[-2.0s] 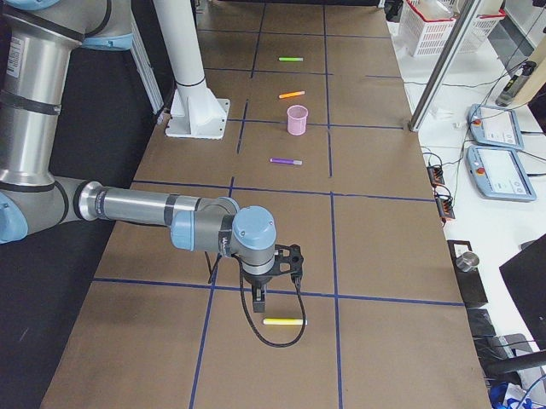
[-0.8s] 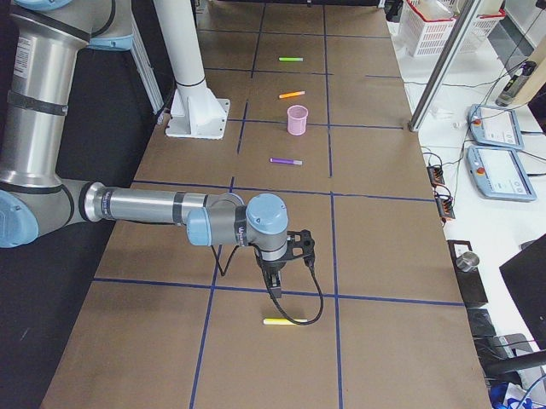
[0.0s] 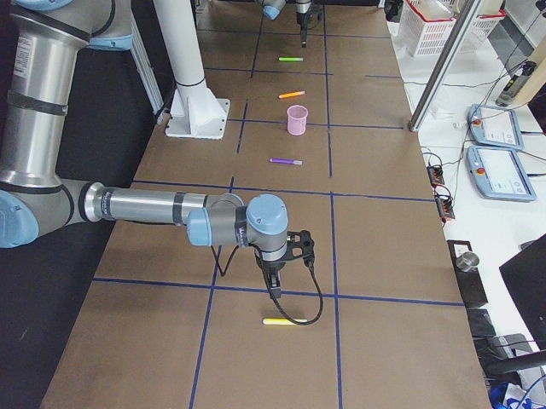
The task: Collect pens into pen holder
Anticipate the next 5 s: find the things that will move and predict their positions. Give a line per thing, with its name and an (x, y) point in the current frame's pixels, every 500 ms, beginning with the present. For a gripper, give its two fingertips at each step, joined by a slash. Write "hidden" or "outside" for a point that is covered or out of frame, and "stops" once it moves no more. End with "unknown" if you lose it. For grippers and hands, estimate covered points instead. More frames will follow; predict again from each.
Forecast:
green highlighter pen: (291, 59) (291, 59) (291, 59) (292, 58) (296, 55) (300, 53) (305, 64) (309, 75) (313, 86) (308, 94) (303, 105)
robot's left gripper: (304, 43)/(304, 51) (297, 54)/(296, 62) (294, 58)/(293, 64) (296, 58)/(295, 62) (298, 58)/(298, 59) (308, 52)/(308, 53) (324, 51)/(324, 52) (325, 64)/(324, 65) (317, 82)/(318, 84) (310, 95)/(310, 97) (309, 96)/(309, 100)

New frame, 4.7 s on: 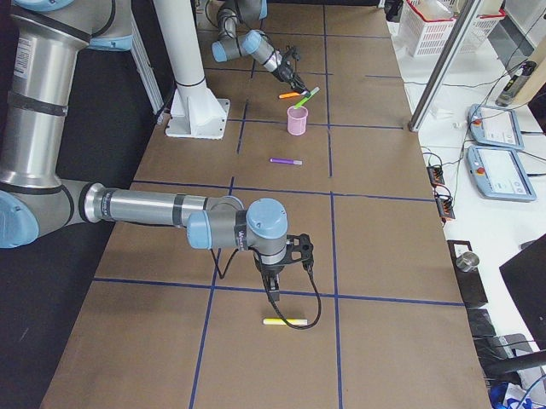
green highlighter pen: (306, 97) (302, 109) (297, 120) stops
yellow highlighter pen: (285, 321) (285, 321) (285, 321) (285, 321) (285, 321) (285, 321) (285, 321) (285, 321) (285, 322) (284, 323) (293, 307)
robot's left gripper: (310, 97)/(310, 98) (308, 93)/(308, 101) (303, 88)/(302, 97) (300, 72)/(296, 82) (307, 53)/(299, 63) (308, 50)/(300, 60) stops
robot's right gripper: (271, 266)/(274, 295) (271, 266)/(274, 296) (271, 266)/(274, 296) (272, 264)/(275, 294) (269, 279)/(271, 309) (275, 301)/(275, 328) (287, 314)/(287, 335) (290, 314)/(291, 332) (291, 315)/(291, 328) (289, 321)/(289, 327) (294, 313)/(294, 318)

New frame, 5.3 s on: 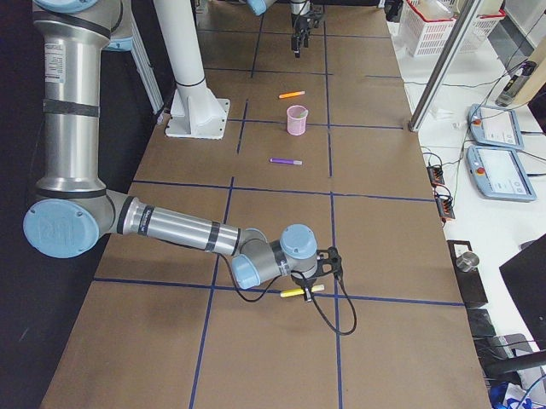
yellow highlighter pen: (302, 291) (322, 222) (341, 154) (332, 132) (323, 110) (316, 104) (310, 105) (304, 106) (299, 116) stops
robot's left gripper: (307, 49)/(299, 58) (307, 49)/(299, 59) (311, 41)/(305, 52) (312, 38)/(306, 47) (312, 39)/(306, 49) (313, 41)/(306, 50) (313, 41)/(307, 50) (313, 41)/(307, 50) (313, 41)/(307, 51) (309, 48)/(306, 58) (304, 62)/(305, 73)
robot's right gripper: (306, 290)/(307, 295) (334, 226)/(335, 230) (346, 154)/(347, 158) (342, 123)/(342, 127) (326, 102)/(326, 105) (317, 101)/(317, 104) (311, 104)/(311, 107) (307, 104)/(307, 107) (304, 98)/(304, 109) (306, 98)/(304, 114) (317, 102)/(314, 118)

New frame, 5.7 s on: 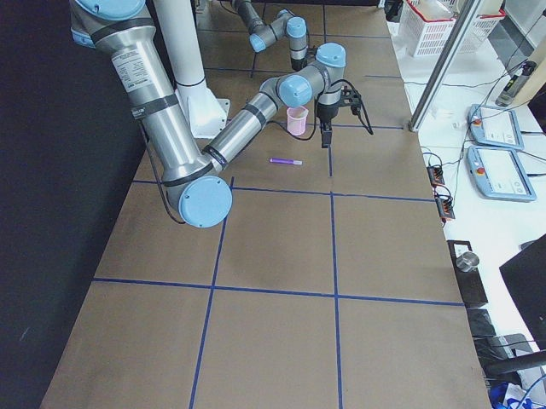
robot's left gripper: (301, 83)/(303, 91) (296, 90)/(298, 97) (296, 93)/(296, 96) (299, 92)/(300, 94) (317, 85)/(317, 86) (317, 85)/(316, 87) (311, 90)/(310, 91) (312, 90)/(312, 91) (311, 98)/(311, 99) (305, 103)/(305, 104) (302, 99)/(302, 103)

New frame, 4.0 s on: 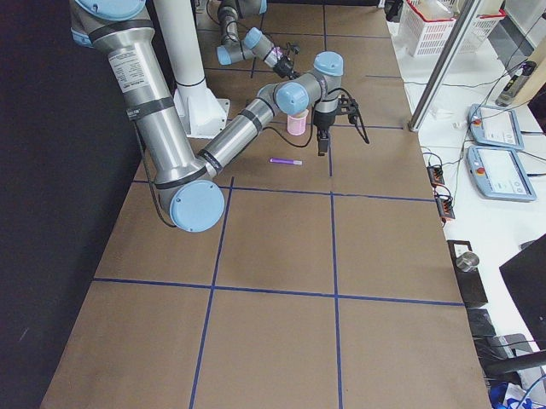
purple highlighter pen: (286, 161) (286, 161) (286, 161) (286, 161) (286, 161) (286, 161) (286, 161) (286, 161) (286, 160) (291, 153) (306, 135)
robot's left gripper: (311, 98)/(311, 99) (305, 103)/(305, 104) (302, 99)/(302, 103) (302, 92)/(299, 99) (301, 82)/(298, 92) (303, 70)/(300, 82) stops
robot's right gripper: (319, 137)/(321, 155) (319, 137)/(321, 156) (319, 137)/(321, 155) (317, 137)/(318, 155) (312, 133)/(312, 150) (298, 139)/(296, 153) (297, 149)/(295, 162) (296, 157)/(295, 166) (295, 159)/(294, 166) (295, 157)/(295, 160) (311, 136)/(311, 139)

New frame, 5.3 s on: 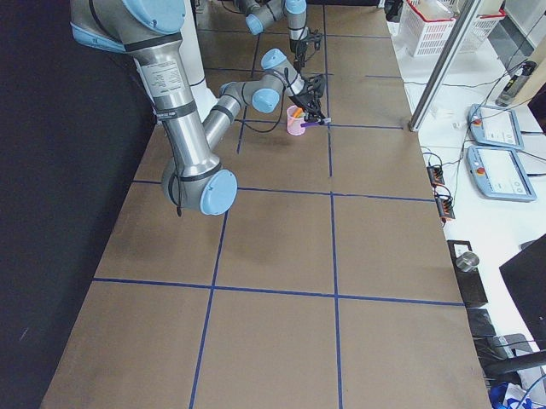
purple highlighter pen: (316, 123) (313, 116) (311, 110) (309, 103) (304, 106) (301, 110) (299, 115) (297, 119) stops
robot's left gripper: (303, 69)/(300, 80) (303, 69)/(299, 81) (303, 70)/(299, 81) (303, 70)/(299, 81) (303, 70)/(299, 81) (303, 70)/(299, 81) (303, 70)/(300, 81) (307, 66)/(303, 77) (320, 46)/(316, 56) (329, 22)/(323, 30) outside/(323, 7)
robot's right gripper: (324, 121)/(323, 124) (322, 106)/(321, 109) (318, 100)/(317, 104) (316, 100)/(315, 103) (311, 103)/(310, 106) (308, 101)/(306, 108) (306, 97)/(300, 113) (302, 101)/(295, 115) (310, 116)/(308, 131) (314, 169)/(322, 188) (281, 229)/(291, 256)

